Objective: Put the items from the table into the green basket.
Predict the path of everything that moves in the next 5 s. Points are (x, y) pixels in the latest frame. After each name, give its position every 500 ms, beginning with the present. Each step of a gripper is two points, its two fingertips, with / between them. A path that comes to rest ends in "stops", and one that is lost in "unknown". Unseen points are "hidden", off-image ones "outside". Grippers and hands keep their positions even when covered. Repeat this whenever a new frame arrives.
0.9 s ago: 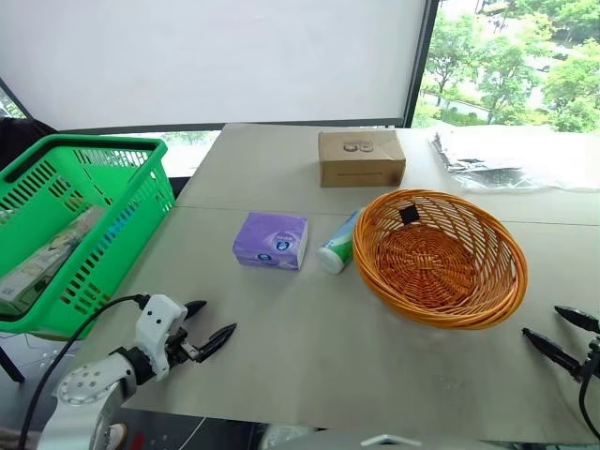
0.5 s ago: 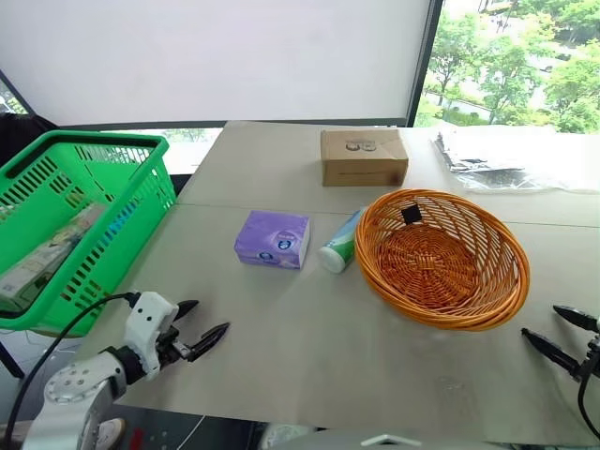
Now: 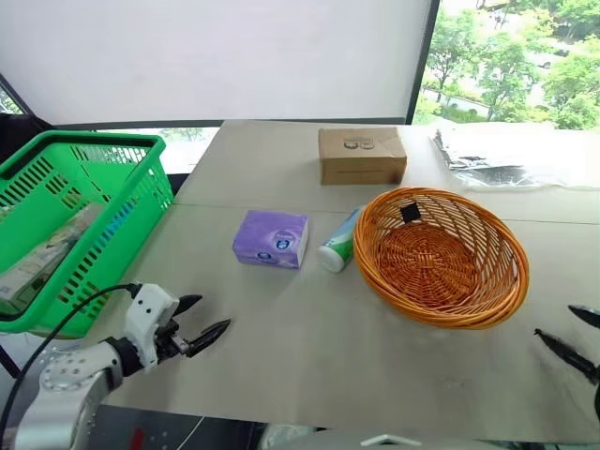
orange wicker basket: (441, 257) (432, 252) (446, 242) (490, 212) (582, 203) (586, 204) (589, 212) (576, 209) (565, 206) (584, 220) (598, 228)
purple tissue pack: (271, 239) (261, 239) (269, 236) (273, 233) (266, 236) (267, 236) (271, 232) (260, 218) (214, 177) (102, 165) (51, 218)
green and blue canister: (346, 239) (338, 237) (348, 239) (355, 237) (348, 237) (348, 237) (351, 238) (345, 240) (338, 239) (355, 239) (364, 239)
left gripper: (202, 296)/(232, 319) (204, 281)/(211, 335) (193, 251)/(212, 305) (188, 215)/(214, 269) (202, 206)/(227, 260) (203, 223)/(227, 268) (252, 210)/(269, 249) (259, 203)/(271, 238) (211, 156)/(227, 189) (95, 142)/(113, 169) (81, 130)/(110, 150)
right gripper: (568, 306)/(534, 330) (445, 262)/(431, 307) (439, 280)/(427, 306) (464, 258)/(451, 273) (565, 215)/(555, 229) (473, 198)/(449, 236) (429, 245)/(413, 289) (423, 256)/(406, 298) (408, 228)/(390, 273) (377, 203)/(364, 253) (371, 204)/(353, 247)

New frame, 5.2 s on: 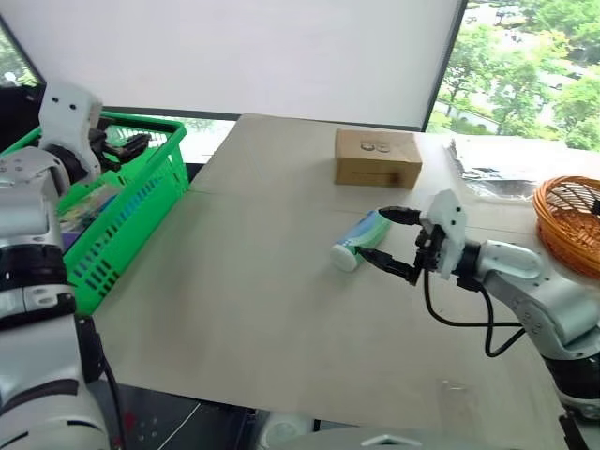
orange wicker basket: (598, 227) (585, 218) (555, 202) (545, 200) (540, 200) (553, 202) (570, 207) (590, 218) (598, 236) (598, 234) (598, 230)
purple tissue pack: (58, 251) (49, 267) (13, 293) (13, 302) (9, 308) (13, 297) (22, 281) (52, 258) (80, 242) hidden (75, 251)
green and blue canister: (362, 239) (353, 238) (335, 239) (332, 242) (328, 244) (313, 220) (258, 186) (94, 147) (82, 172) hidden (110, 223)
left gripper: (114, 119)/(151, 137) (281, 193)/(302, 210) (334, 221)/(351, 235) (331, 228)/(346, 241) (323, 232)/(338, 240) (303, 212)/(322, 218) (243, 182)/(267, 187) (76, 141)/(108, 145) (83, 150)/(121, 157) (188, 194)/(231, 212) (249, 260)/(280, 281)
right gripper: (378, 211)/(355, 248) (394, 225)/(371, 259) (429, 243)/(406, 280) (449, 244)/(423, 280) (446, 243)/(422, 279) (434, 230)/(410, 268) (416, 212)/(395, 253) (389, 189)/(376, 234) (385, 188)/(370, 230) (420, 231)/(399, 262) (449, 269)/(426, 296)

